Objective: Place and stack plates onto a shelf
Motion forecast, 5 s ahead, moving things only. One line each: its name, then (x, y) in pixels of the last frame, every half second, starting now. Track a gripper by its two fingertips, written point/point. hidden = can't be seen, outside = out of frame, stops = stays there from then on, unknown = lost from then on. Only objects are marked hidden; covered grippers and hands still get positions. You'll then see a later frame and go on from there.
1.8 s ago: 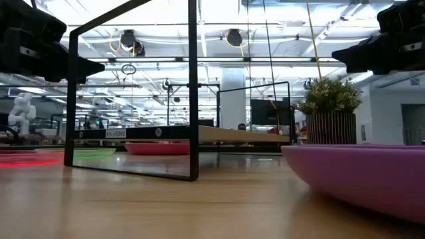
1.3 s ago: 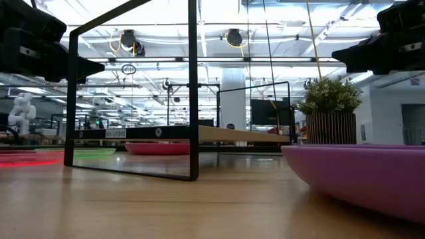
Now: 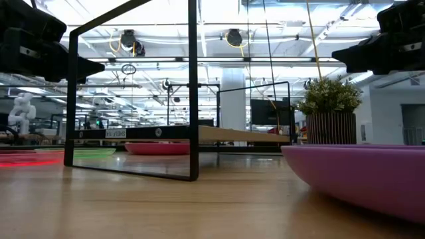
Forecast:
robot's left gripper: (104, 69)/(103, 68) (104, 69)/(103, 69) (104, 68)/(103, 68) (104, 68)/(103, 68) (104, 68)/(103, 68) (104, 68)/(103, 68) (104, 68)/(103, 68) (104, 67)/(104, 67) (105, 42)/(105, 42) (106, 9)/(106, 8) outside
robot's right gripper: (335, 60)/(335, 60) (335, 60)/(335, 60) (335, 60)/(335, 60) (335, 60)/(335, 60) (332, 50)/(332, 50) (324, 10)/(324, 10) outside outside (315, 36)/(315, 36) (326, 72)/(326, 72) (353, 109)/(353, 109)

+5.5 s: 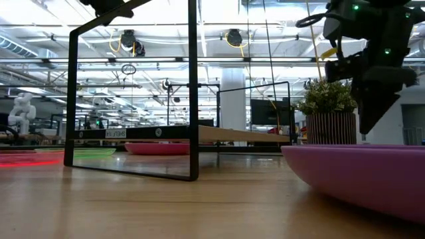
purple plate: (355, 153) (355, 153) (355, 153) (355, 153) (356, 152) (357, 142) (355, 124) (355, 99) (325, 62) (284, 67) (243, 72)
robot's left gripper: (134, 18)/(134, 18) (141, 29)/(140, 29) (141, 28)/(141, 28) (143, 27)/(143, 27) (143, 27)/(143, 26) (146, 22)/(146, 22) (145, 20)/(145, 20) (145, 19)/(144, 19) (140, 35)/(140, 35) (139, 37)/(139, 37) (135, 35)/(134, 35)
robot's right gripper: (363, 125)/(362, 124) (369, 133)/(365, 131) (369, 136)/(364, 133) (374, 146)/(369, 142) (373, 147)/(372, 146) (363, 133)/(363, 133) (355, 113)/(355, 113) (351, 85)/(351, 85) (322, 51)/(322, 51) (256, 33)/(256, 33) (243, 62)/(243, 62)

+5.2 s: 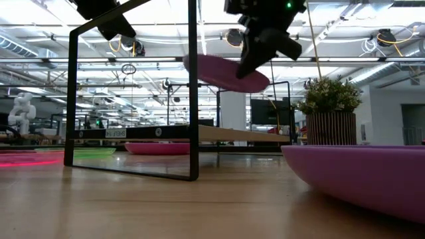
purple plate: (226, 74) (230, 90) (235, 106) (238, 120) (236, 126) stops
robot's left gripper: (135, 36)/(135, 36) (139, 33)/(139, 33) (143, 27)/(143, 27) (143, 27)/(143, 27) (143, 28)/(143, 27) (140, 31)/(140, 31) (106, 65)/(106, 65) (80, 102)/(80, 102) (84, 107)/(84, 107) (83, 126)/(83, 127) (83, 139)/(85, 142)
robot's right gripper: (244, 76)/(244, 76) (253, 93)/(253, 93) (262, 113)/(262, 113) (262, 117)/(261, 116) (260, 116)/(259, 114) (263, 103)/(260, 100) (265, 54)/(264, 52) (270, 41)/(268, 40) stops

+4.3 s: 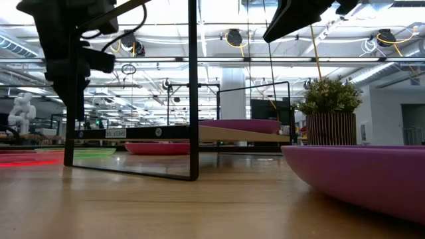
translucent green plate: (75, 153) (75, 153) (75, 153) (75, 153) (75, 153) (75, 153) (75, 153) (77, 153) (80, 152) (81, 146) (79, 131)
robot's left gripper: (81, 122)/(82, 122) (85, 134)/(86, 135) (95, 142)/(97, 146) (96, 142)/(100, 147) (91, 147)/(94, 153) (90, 149)/(91, 153) (92, 150)/(93, 153) (92, 155)/(93, 159) (92, 158)/(92, 159) (78, 146)/(78, 146) (67, 125)/(67, 125)

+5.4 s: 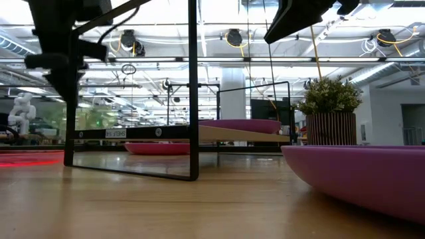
purple plate: (235, 127) (235, 127) (235, 127) (235, 127) (235, 127) (235, 127) (240, 127) stops
translucent green plate: (78, 119) (105, 102) (131, 85) (154, 73) (159, 86) (163, 98) (167, 104) (159, 104) (145, 94) (155, 87) (172, 108)
wooden shelf with black metal frame: (185, 117) (185, 117) (185, 117) (185, 117) (185, 117) (185, 117) (190, 117) (197, 117) stops
robot's left gripper: (76, 107)/(76, 107) (102, 86)/(102, 86) (110, 77)/(110, 77) (114, 81)/(114, 81) (122, 101)/(122, 101) (121, 100)/(120, 100) (129, 100)/(127, 101) (110, 106)/(108, 107) (98, 76)/(96, 77) (119, 80)/(117, 81) (129, 107)/(127, 108)
robot's right gripper: (270, 40)/(268, 40) (270, 40)/(268, 39) (270, 40)/(268, 39) (269, 40)/(267, 39) (269, 40)/(267, 40) (270, 50)/(268, 49) (266, 46)/(264, 45) stops

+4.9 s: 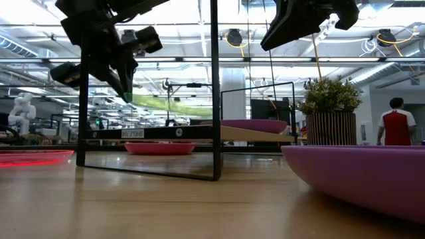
translucent green plate: (171, 106) (177, 113) (183, 119) (187, 125) (187, 125) (187, 125) (188, 125) (191, 124) (194, 124) stops
robot's left gripper: (129, 103)/(128, 103) (130, 111)/(128, 112) (141, 110)/(127, 116) (150, 112)/(138, 117) (157, 82)/(150, 87) (163, 69)/(161, 72) (162, 70)/(160, 73) (162, 70)/(160, 73) (161, 70)/(160, 72) (160, 67)/(160, 67) (161, 60)/(160, 59)
robot's right gripper: (267, 46)/(264, 45) (267, 46)/(265, 45) (267, 46)/(265, 45) (243, 51)/(242, 51) (225, 87)/(225, 87) (220, 115)/(220, 115) (222, 118)/(222, 118) (225, 116)/(225, 116) (228, 65)/(228, 65) (300, 14)/(300, 14) outside

